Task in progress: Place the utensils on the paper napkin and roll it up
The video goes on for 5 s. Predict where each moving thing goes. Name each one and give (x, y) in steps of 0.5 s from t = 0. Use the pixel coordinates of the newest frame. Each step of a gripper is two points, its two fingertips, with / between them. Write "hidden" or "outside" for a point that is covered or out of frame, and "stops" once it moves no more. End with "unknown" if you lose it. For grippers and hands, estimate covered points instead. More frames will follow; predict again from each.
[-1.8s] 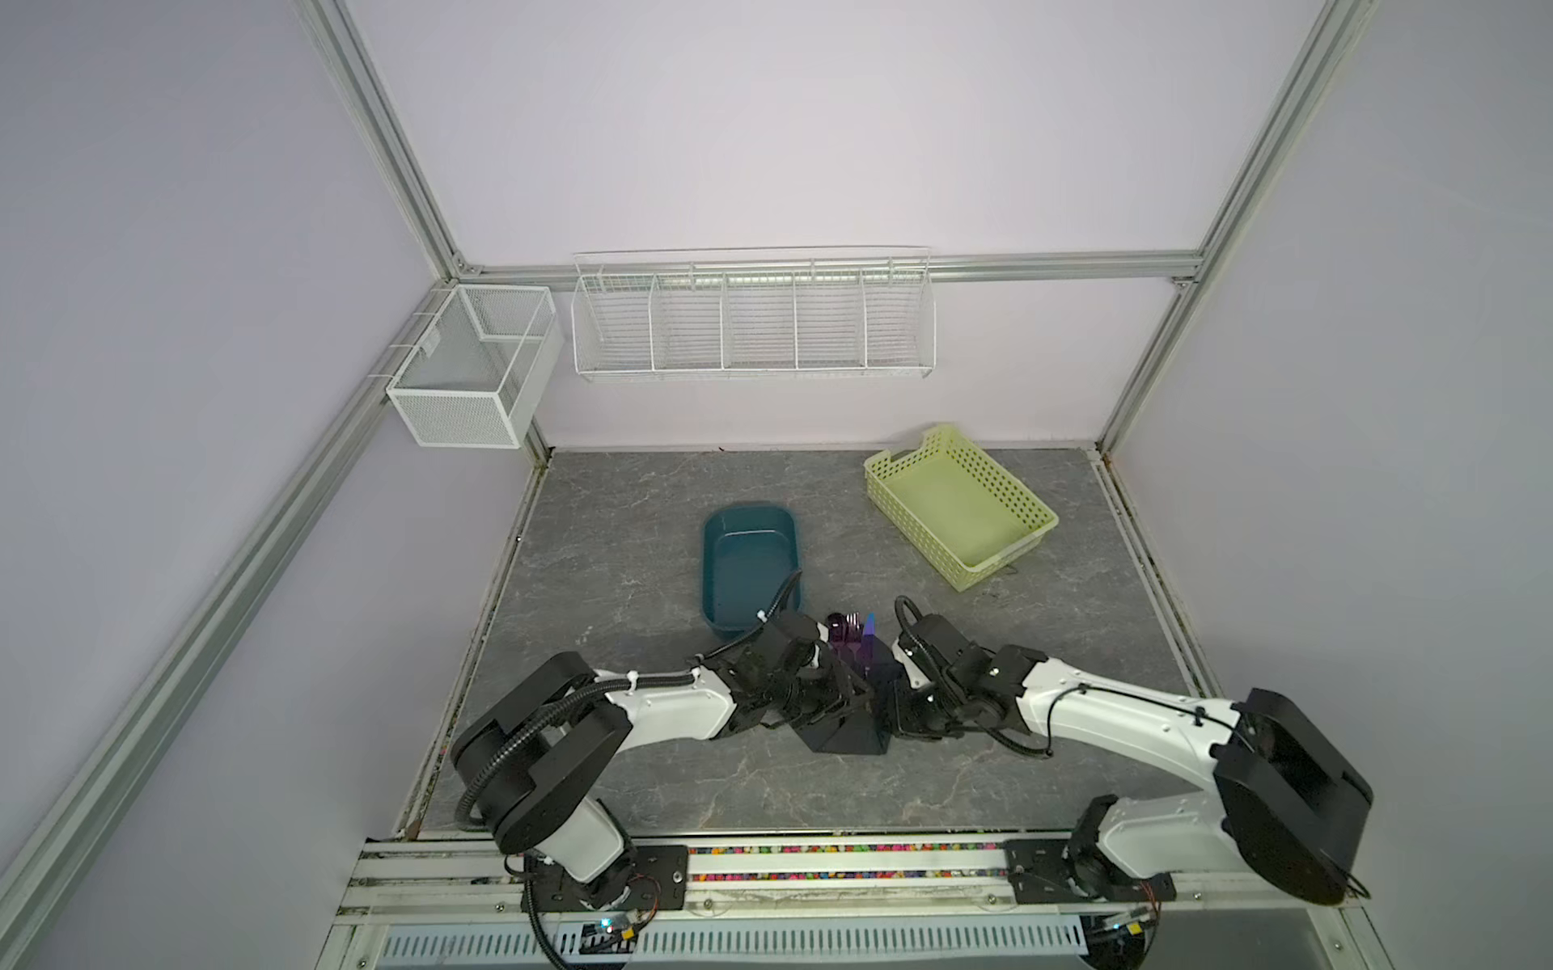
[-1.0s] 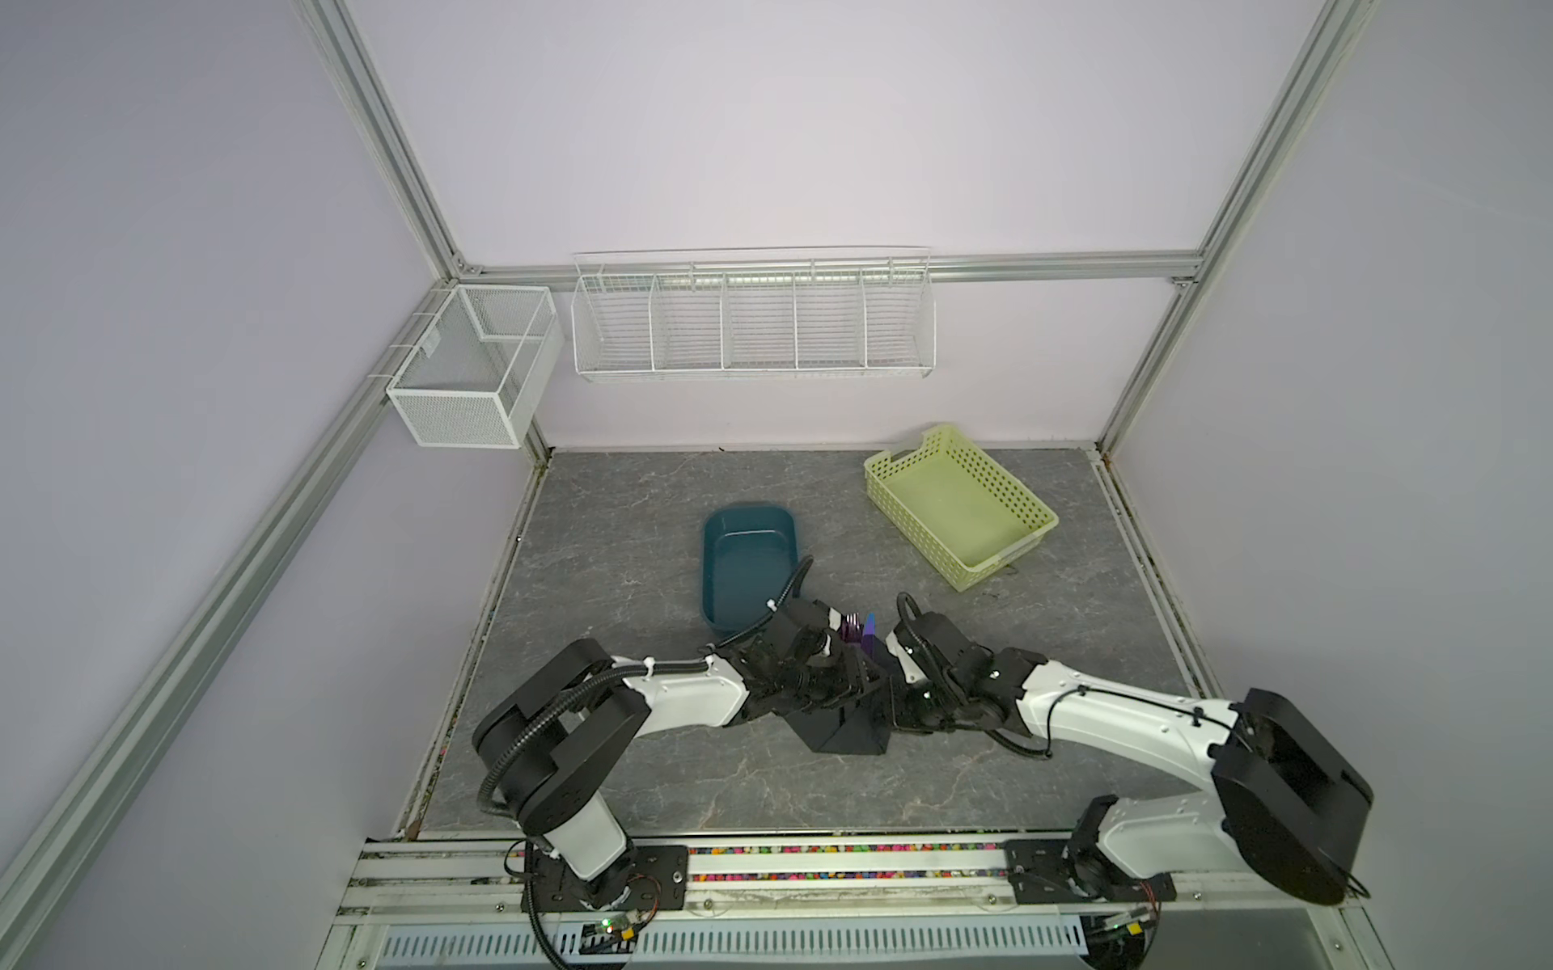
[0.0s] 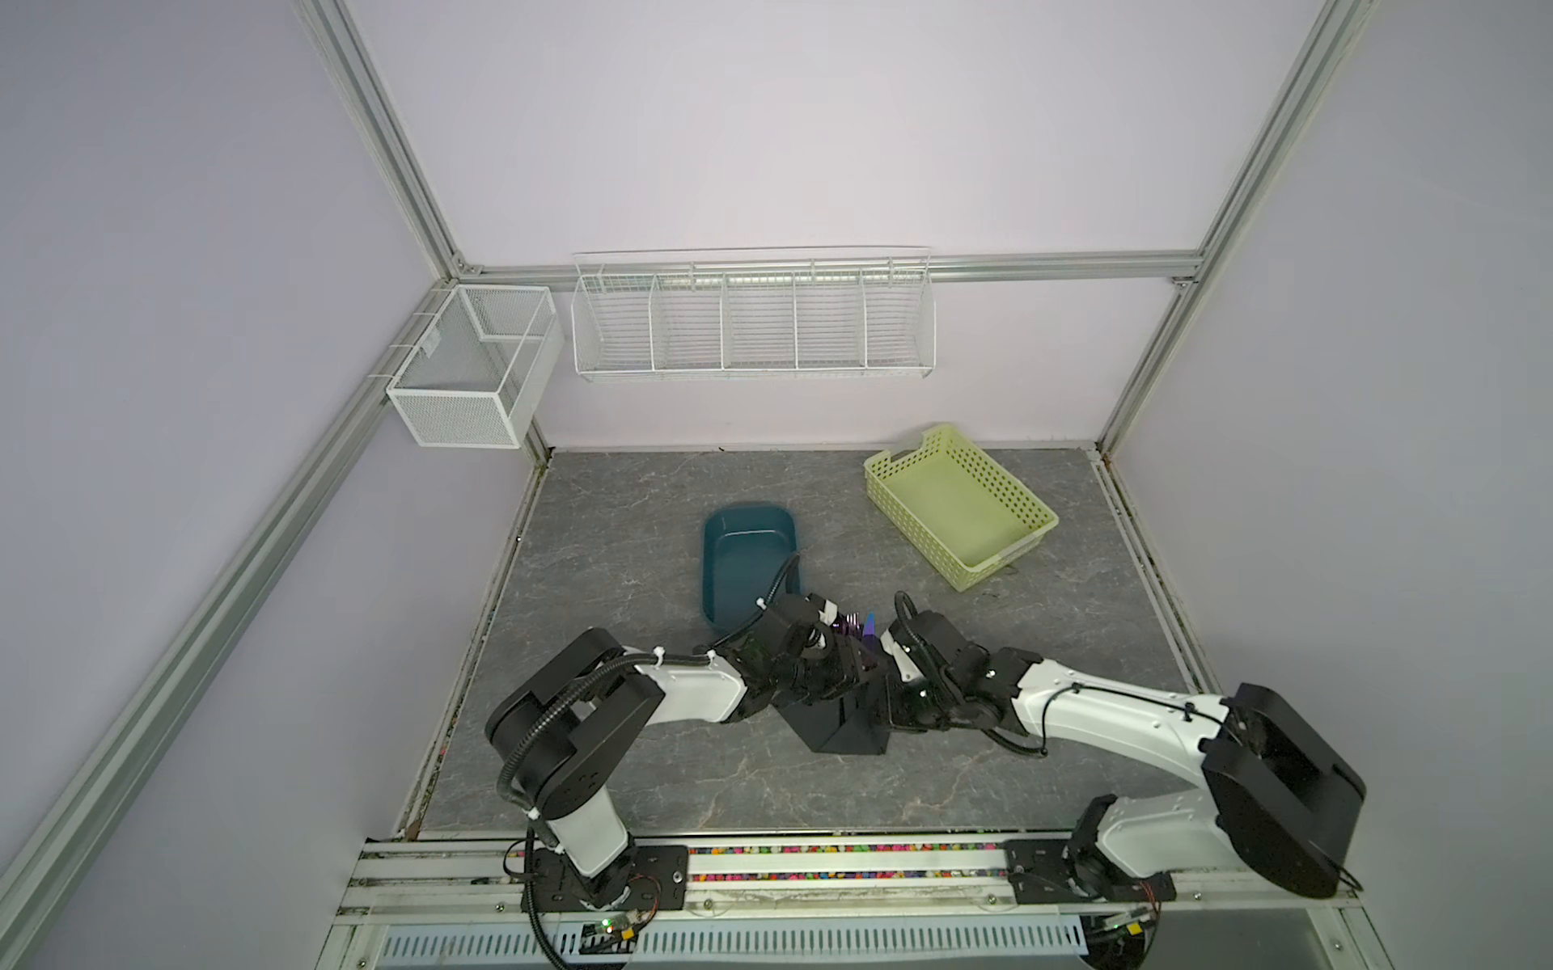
left gripper: (864, 679)/(869, 664) (859, 689)/(866, 674) (857, 686)/(864, 672) (848, 693)/(855, 679) (836, 708)/(843, 694) (825, 717)/(832, 702) stops

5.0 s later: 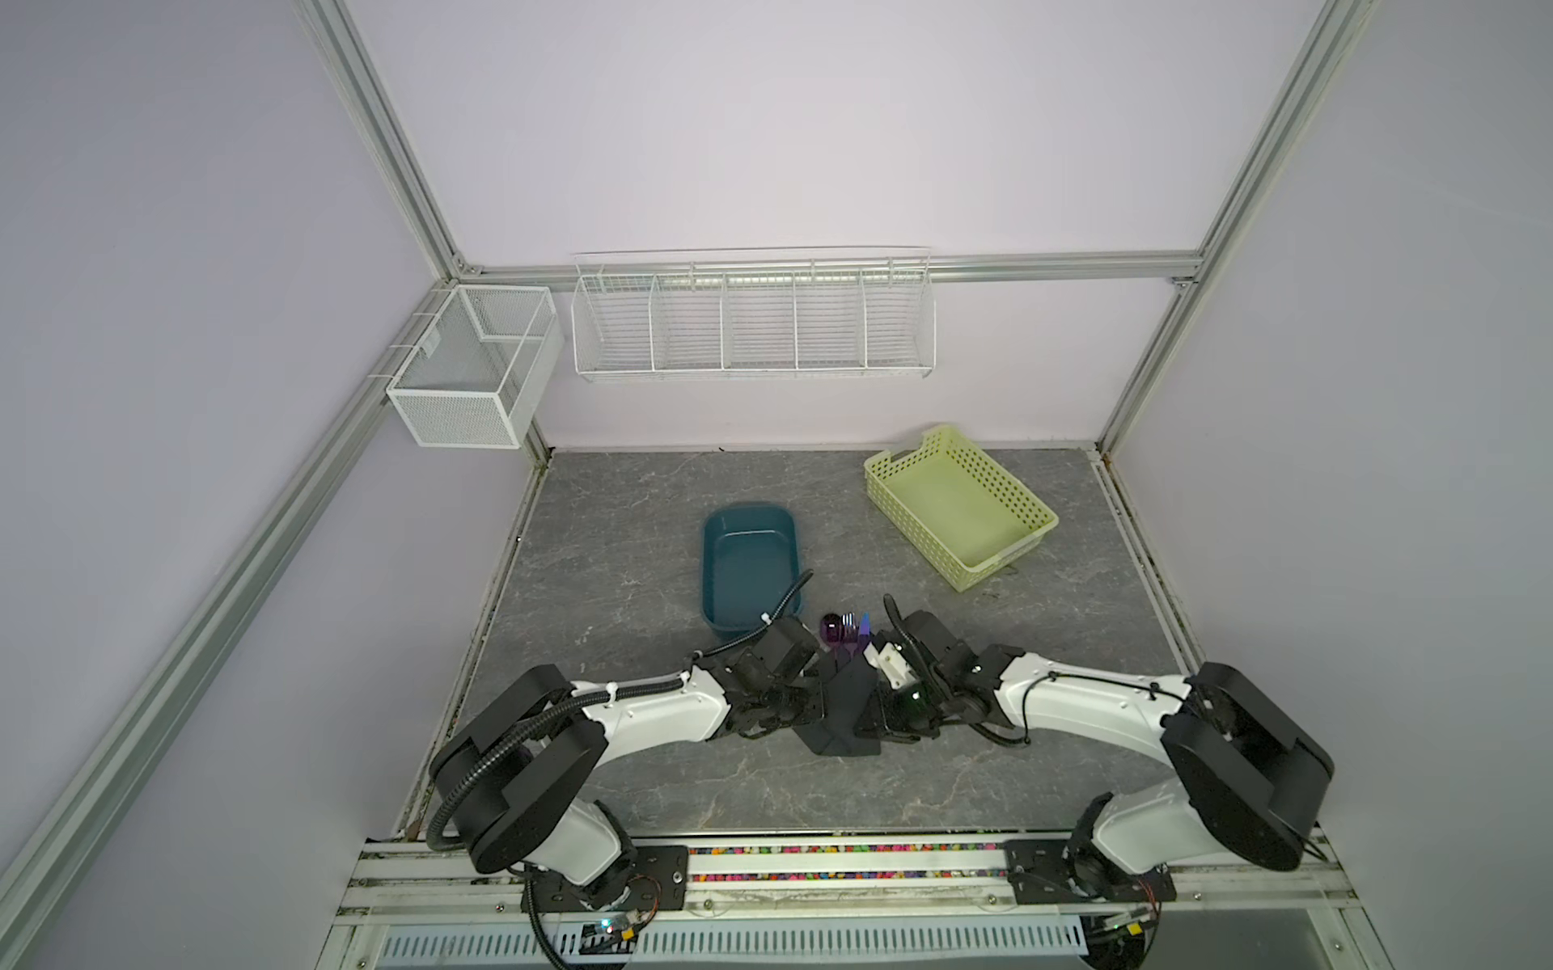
right gripper: (864, 715)/(869, 730) (862, 715)/(867, 730) (859, 720)/(864, 735) (862, 720)/(867, 735) (864, 720)/(869, 735) (867, 715)/(872, 729) (878, 689)/(883, 704) (866, 672)/(871, 686) (866, 663)/(871, 678) (867, 651)/(872, 665) (870, 645)/(874, 659)

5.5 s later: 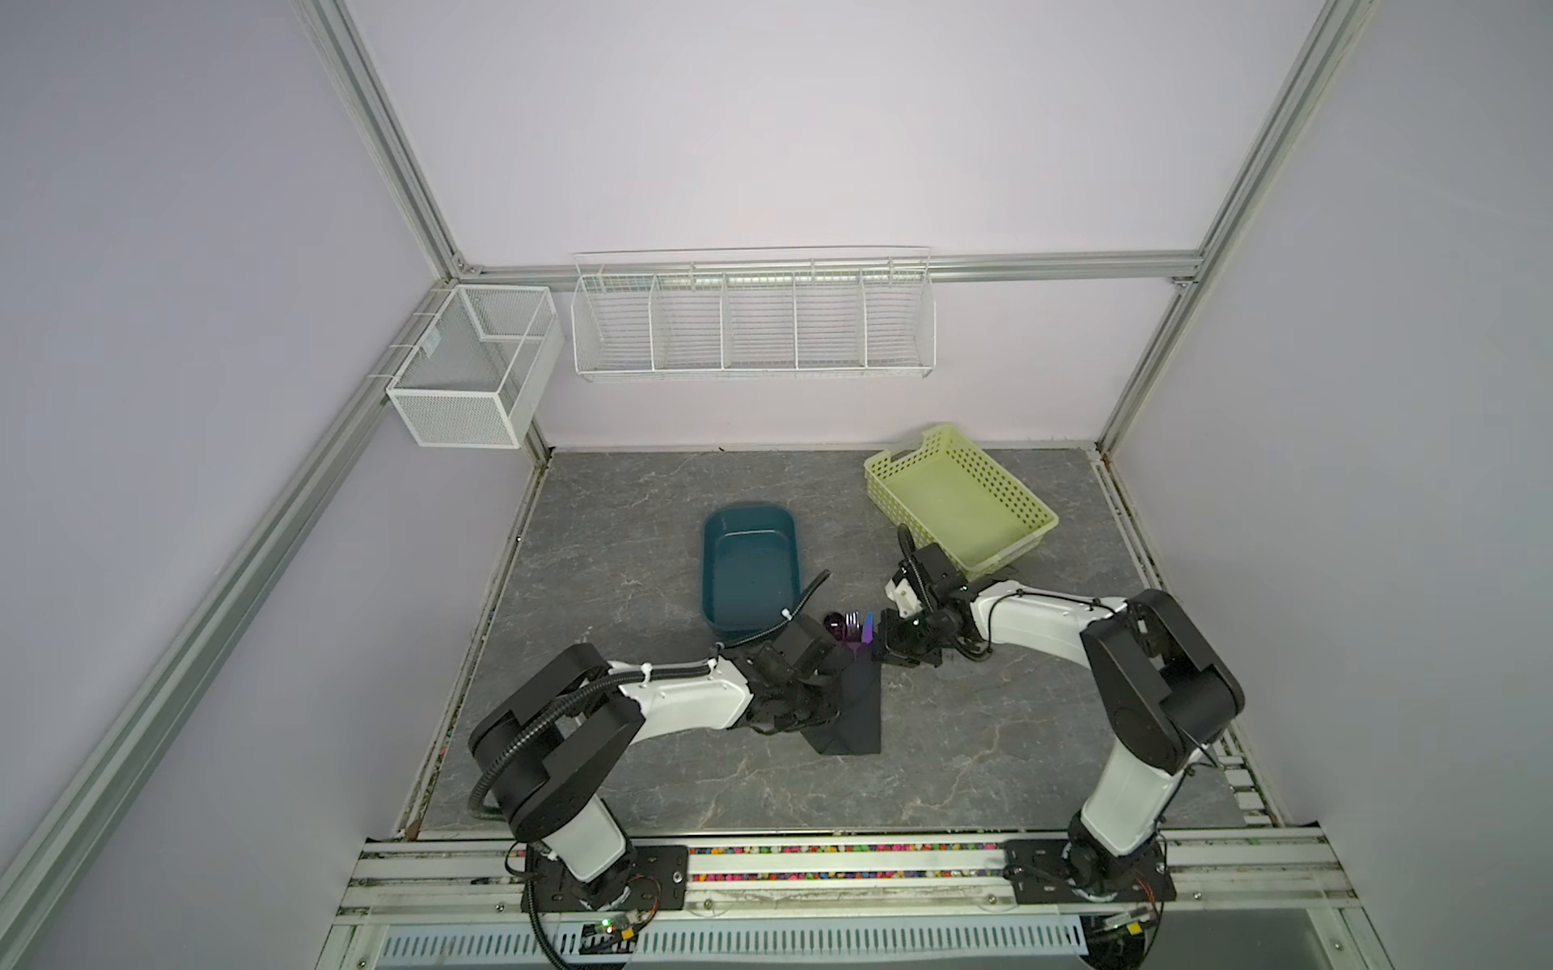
right gripper: (876, 643)/(878, 657) (876, 635)/(878, 650) (876, 633)/(878, 648) (872, 695)/(877, 710) (872, 712)/(877, 727) (866, 718)/(871, 732) (857, 708)/(864, 723) (857, 708)/(864, 723) (853, 690)/(860, 705) (845, 648)/(853, 663) (840, 651)/(847, 666)

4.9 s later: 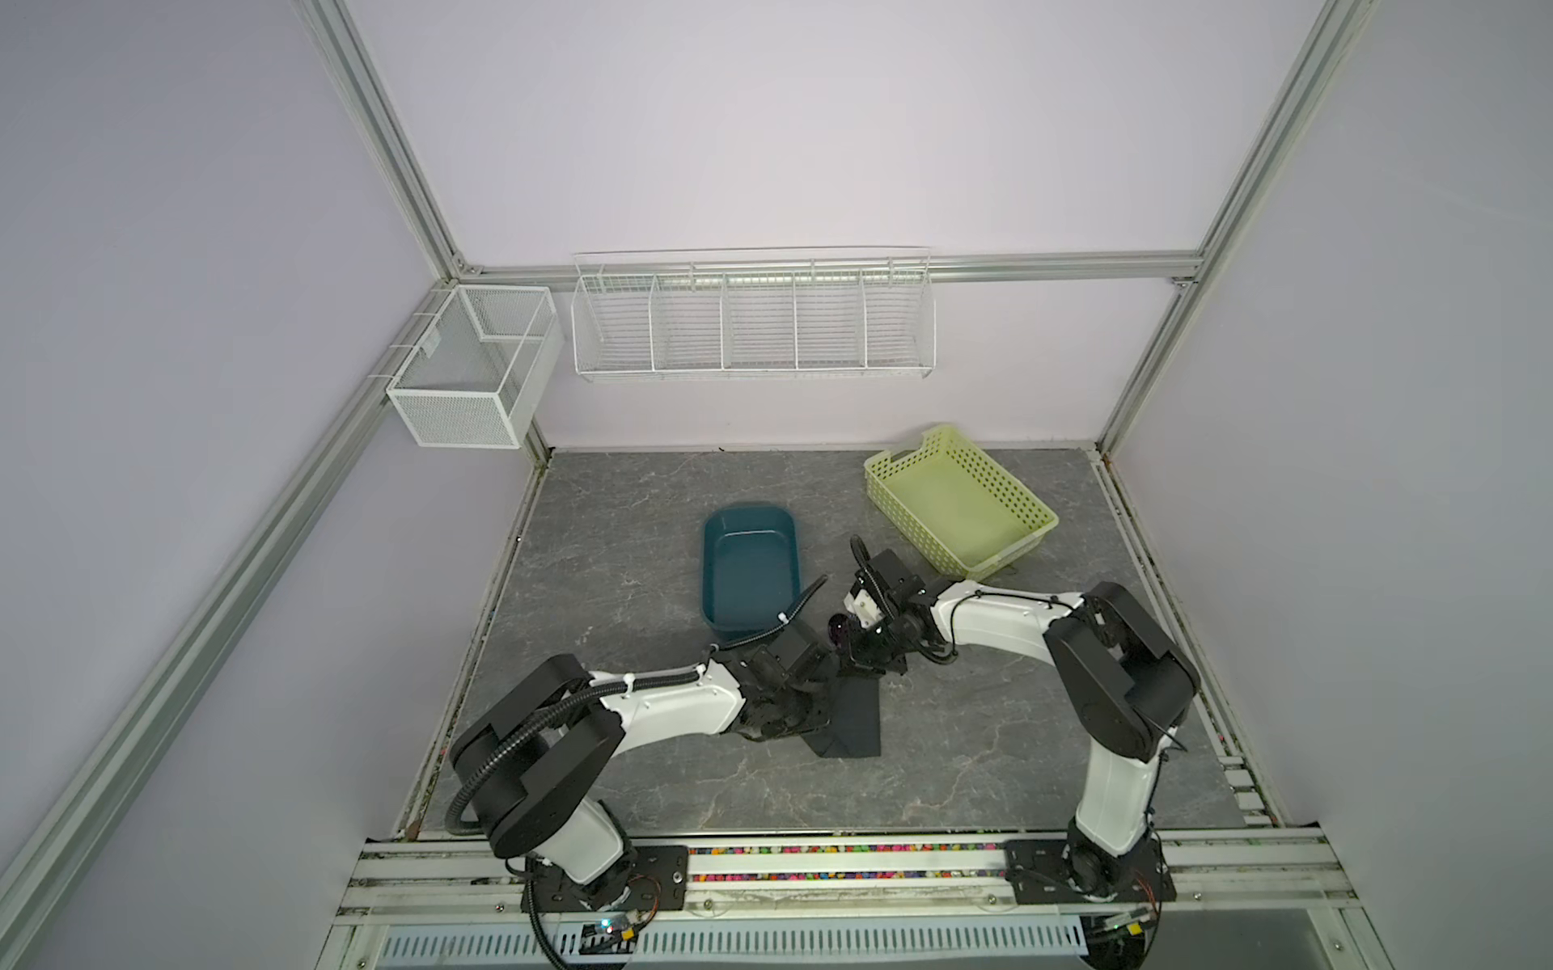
left gripper: (823, 725)/(830, 713) (823, 725)/(830, 713) (823, 725)/(830, 713) (823, 725)/(830, 713) (781, 708)/(789, 691) (774, 732)/(779, 715) (796, 714)/(801, 699) (807, 697)/(810, 682) (812, 686)/(814, 671) stops

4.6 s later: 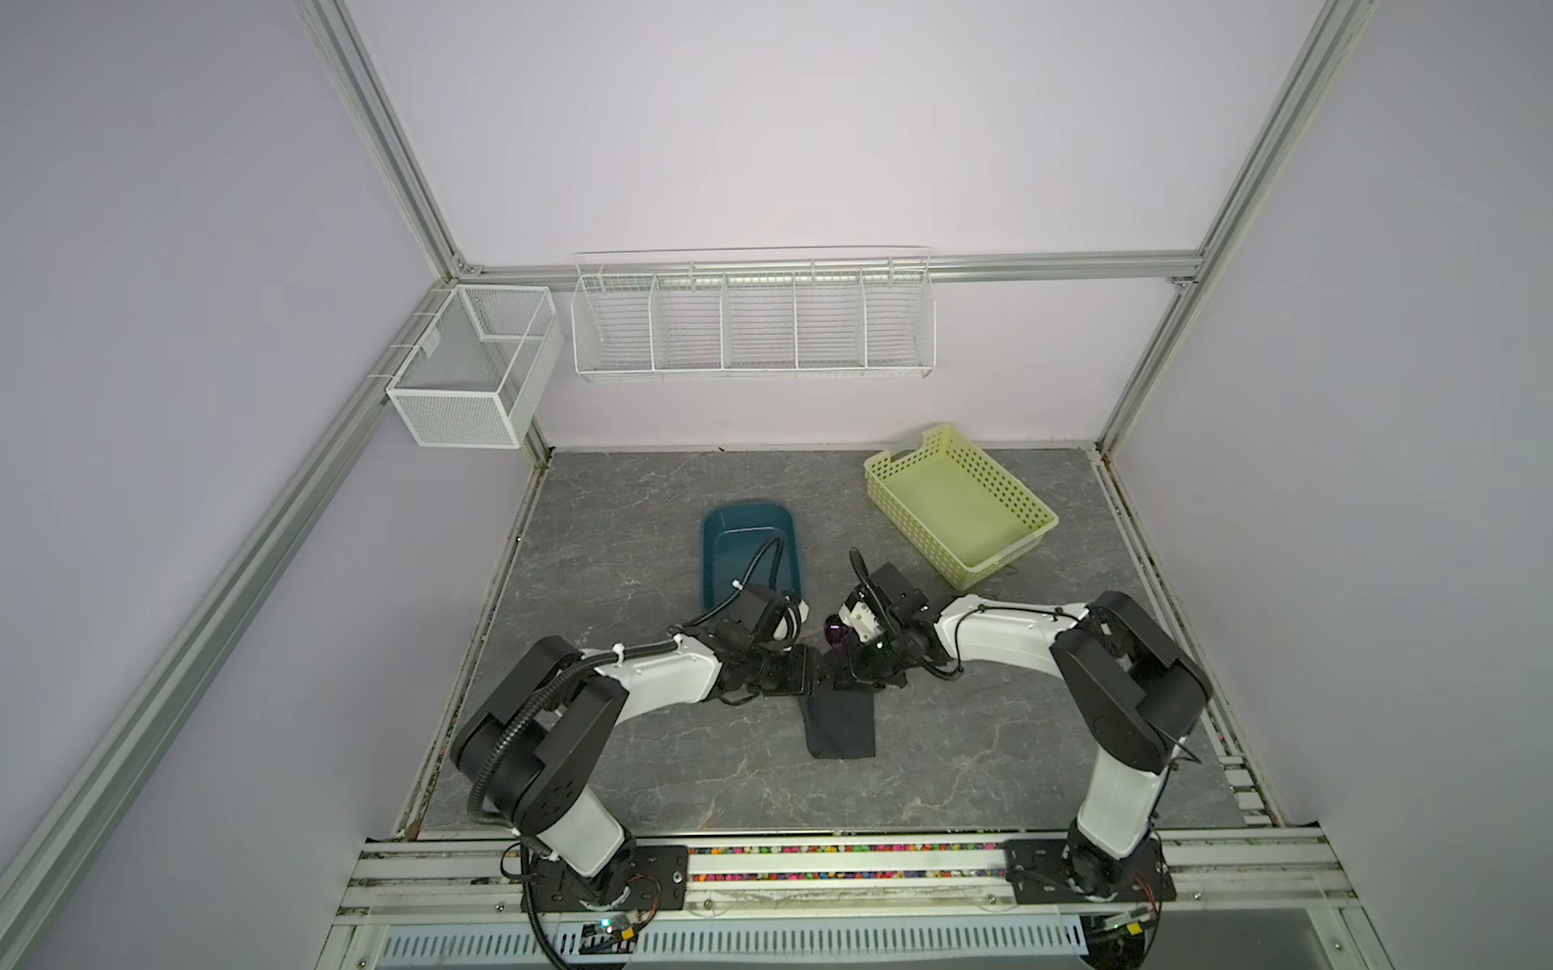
left gripper: (813, 684)/(815, 669) (820, 679)/(823, 664) (809, 691)/(812, 677) (798, 703)/(801, 689) (788, 699)/(793, 685) stops
right gripper: (837, 672)/(844, 686) (837, 672)/(844, 686) (837, 672)/(844, 686) (837, 672)/(844, 686) (837, 672)/(844, 686) (837, 675)/(844, 689) (840, 675)/(847, 690) (848, 667)/(855, 681) (854, 667)/(861, 681) (851, 702)/(860, 716) (848, 729)/(858, 744)

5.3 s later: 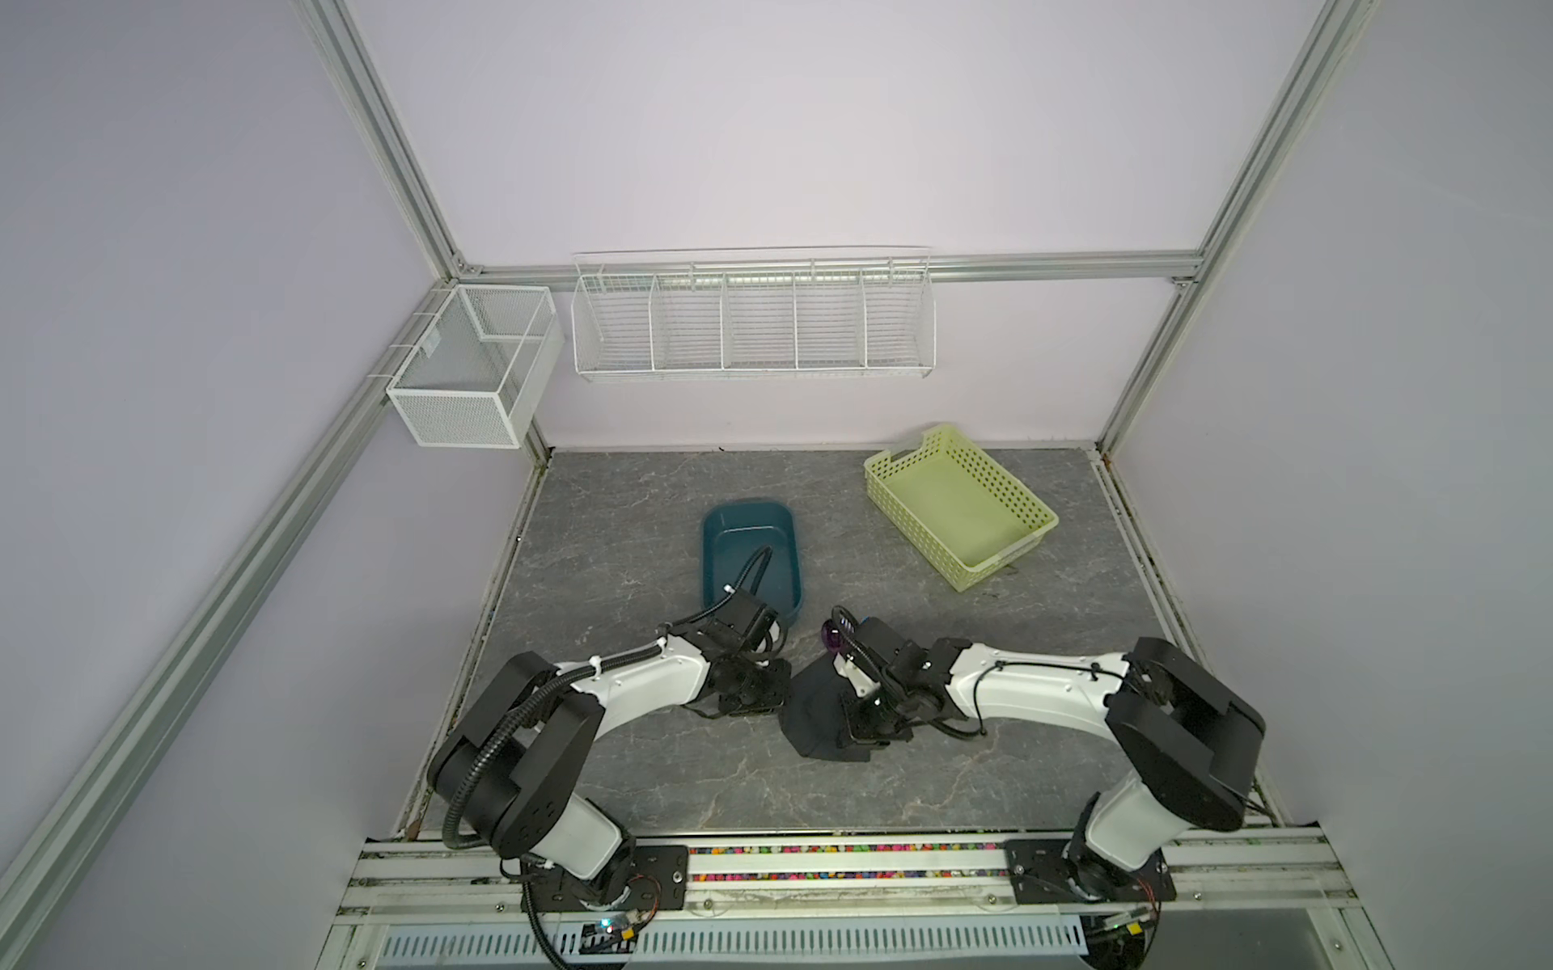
left gripper: (784, 703)/(789, 689) (781, 698)/(786, 684) (796, 696)/(801, 681) (808, 694)/(813, 679) (808, 698)/(813, 683) (803, 706)/(808, 691) (815, 699)/(820, 684) (831, 699)/(836, 685) (843, 701)/(848, 686) stops

